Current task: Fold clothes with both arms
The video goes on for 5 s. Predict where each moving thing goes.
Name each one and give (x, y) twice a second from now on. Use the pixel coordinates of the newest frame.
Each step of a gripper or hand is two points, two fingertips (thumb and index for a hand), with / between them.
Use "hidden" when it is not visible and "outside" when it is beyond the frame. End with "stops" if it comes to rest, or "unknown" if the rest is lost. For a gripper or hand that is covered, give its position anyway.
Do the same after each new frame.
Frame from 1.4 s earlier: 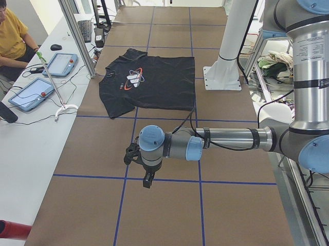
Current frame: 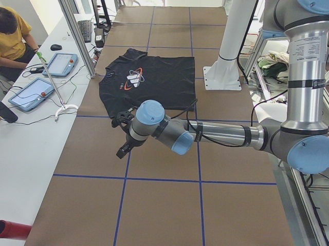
human hand on the left: (28, 64)/(30, 66) (28, 64)/(30, 66) (27, 64)/(30, 66) (27, 64)/(29, 66) (27, 63)/(29, 66) (27, 63)/(29, 66) (26, 62)/(29, 65) (20, 57)/(22, 60) (14, 52)/(16, 54) (8, 47)/(10, 49) outside
human hand on the right: (36, 51)/(39, 54) (36, 51)/(39, 54) (36, 50)/(38, 53) (33, 48)/(36, 50) (22, 35)/(24, 35) (12, 23)/(12, 21) (2, 12)/(1, 8) (3, 13)/(1, 10) (4, 14)/(1, 13) (5, 15)/(1, 15) (7, 12)/(5, 11)
robot's left gripper: (124, 157)/(137, 144) (103, 132)/(119, 121) (105, 118)/(120, 108) (109, 115)/(123, 105) (110, 114)/(124, 105) stops
robot's right gripper: (162, 1)/outside (153, 1)/outside (144, 12)/(142, 8) (137, 29)/(136, 24) (130, 41)/(130, 37) (130, 46)/(130, 42) (131, 51)/(131, 46) (130, 51)/(130, 47) (130, 50)/(130, 49) (129, 48)/(129, 48) (128, 46)/(128, 46)

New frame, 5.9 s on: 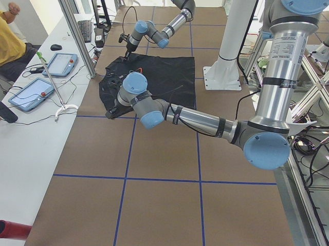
human hand on the right: (10, 7)/(11, 3) (19, 27)/(21, 27) (29, 47)/(31, 51) (31, 52)/(33, 57) (30, 52)/(32, 57) (28, 53)/(30, 58) (24, 55)/(27, 61) stops
robot's right gripper: (124, 61)/(124, 61) (126, 66)/(126, 66) (124, 64)/(125, 61) (123, 53)/(124, 49) (127, 52)/(128, 49) (130, 58)/(131, 55) (130, 59)/(131, 57) (130, 56)/(130, 56) (130, 55)/(130, 55) (134, 61)/(134, 61) (141, 63)/(140, 61)

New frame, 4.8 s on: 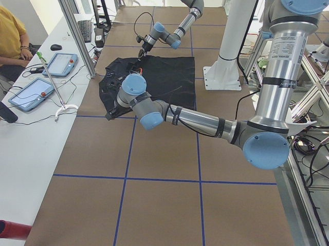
human hand on the right: (23, 55)/(26, 61) (23, 55)/(26, 61) (23, 55)/(25, 61) (22, 53)/(25, 58) (22, 48)/(24, 52) (16, 35)/(17, 37) (9, 21)/(8, 19) (5, 10)/(2, 7) stops
robot's left gripper: (111, 117)/(124, 108) (111, 117)/(124, 108) (109, 118)/(120, 107) (102, 119)/(111, 109) (105, 119)/(111, 109) (109, 120)/(113, 111) (109, 120)/(112, 113) (110, 116)/(110, 115) (111, 107)/(111, 107) (114, 93)/(114, 93) (122, 81)/(122, 81)
robot's right gripper: (138, 63)/(137, 62) (145, 62)/(143, 58) (140, 55)/(139, 50) (136, 38)/(136, 33) (139, 28)/(138, 24) stops

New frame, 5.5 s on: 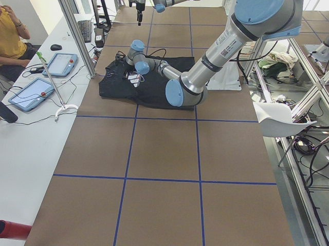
human hand on the left: (28, 61)/(30, 63) (28, 61)/(30, 63) (28, 61)/(30, 63) (28, 61)/(30, 63) (27, 61)/(30, 63) (21, 56)/(24, 58) (14, 51)/(18, 54) (11, 49)/(15, 52) (10, 48)/(14, 52) (8, 47)/(12, 50) (10, 49)/(14, 53)
human hand on the right: (5, 11)/(2, 7) (5, 11)/(2, 8) (7, 18)/(5, 17) (11, 30)/(10, 32) (14, 41)/(14, 47) (11, 45)/(9, 51) (8, 50)/(4, 54) (7, 52)/(2, 56) (7, 52)/(2, 56) (5, 50)/(1, 53) (7, 51)/(4, 55)
robot's left gripper: (123, 79)/(123, 79) (124, 82)/(126, 77) (134, 81)/(138, 71) (151, 84)/(155, 73) (169, 95)/(172, 84) (181, 104)/(183, 93) (186, 108)/(188, 97) (188, 111)/(190, 100) (190, 110)/(191, 103) (191, 111)/(191, 104) (191, 111)/(191, 106)
robot's right gripper: (139, 26)/(138, 22) (139, 26)/(138, 22) (143, 30)/(143, 27) (161, 38)/(161, 34) (176, 45)/(176, 41) (183, 48)/(183, 44) stops

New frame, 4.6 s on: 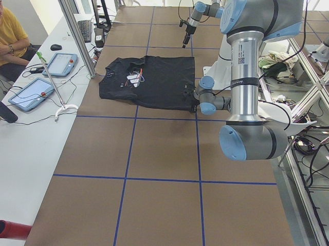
human hand on the left: (8, 47)/(11, 50) (11, 50)/(15, 54) (14, 54)/(18, 58) (17, 56)/(20, 61) (19, 59)/(22, 63) (21, 61)/(24, 66) (16, 59)/(19, 63) (11, 57)/(14, 61) (6, 55)/(9, 58) (8, 51)/(11, 55) (8, 51)/(11, 55)
human hand on the right: (5, 50)/(1, 53) (8, 52)/(5, 56) (11, 54)/(9, 60) (13, 56)/(11, 62) (15, 59)/(13, 64) (17, 61)/(14, 67) (13, 59)/(10, 64) (9, 57)/(6, 62) (5, 54)/(1, 59) stops
robot's left gripper: (191, 112)/(191, 105) (191, 110)/(191, 106) (191, 106)/(191, 106) (191, 104)/(191, 104) (192, 104)/(192, 104) (191, 104)/(191, 104) (191, 103)/(191, 103) (191, 103)/(191, 103) (192, 101)/(192, 101) (193, 94)/(193, 94) (197, 82)/(197, 81)
robot's right gripper: (183, 48)/(183, 44) (183, 48)/(183, 44) (184, 50)/(184, 46) (189, 56)/(189, 51) (191, 59)/(190, 56) (191, 60)/(191, 57) (191, 60)/(191, 58) (192, 59)/(192, 59) (192, 57)/(192, 57) (187, 50)/(187, 50) (190, 42)/(190, 42)

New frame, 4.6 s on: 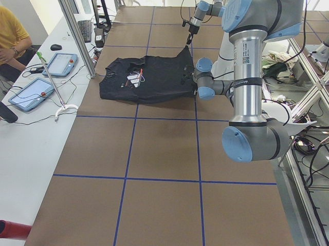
black printed t-shirt: (151, 78) (155, 77) (159, 77) (155, 79) (151, 79) (147, 79) (143, 79) (141, 80) (140, 80) stops
human hand on the left: (8, 51)/(12, 55) (8, 51)/(11, 55) (8, 52)/(11, 56) (17, 61)/(21, 66) (13, 60)/(17, 65) (8, 58)/(12, 62) (13, 59)/(18, 63) (20, 60)/(23, 66) (24, 60)/(25, 67) (10, 44)/(12, 49) (5, 33)/(6, 34)
human hand on the right: (5, 53)/(1, 57) (6, 53)/(1, 58) (7, 54)/(2, 59) (16, 60)/(15, 67) (11, 59)/(10, 65) (6, 57)/(4, 62) (9, 55)/(7, 60) (10, 52)/(7, 56) (5, 48)/(1, 52) (25, 53)/(27, 56) (32, 54)/(34, 57)
robot's left gripper: (193, 92)/(193, 92) (199, 79)/(199, 79) (200, 75)/(200, 74) (174, 77)/(174, 77) (151, 81)/(151, 81) (137, 80)/(137, 80) (127, 83)/(127, 83) (118, 91)/(118, 91) (116, 101)/(116, 100) (117, 101)/(118, 99) (125, 101)/(131, 93)
robot's right gripper: (186, 49)/(186, 49) (193, 40)/(193, 40) (198, 37)/(198, 37) (178, 42)/(178, 41) (158, 43)/(158, 43) (145, 35)/(145, 35) (136, 36)/(136, 36) (130, 41)/(130, 41) (131, 47)/(131, 47) (131, 49)/(133, 46) (134, 46)/(137, 41)

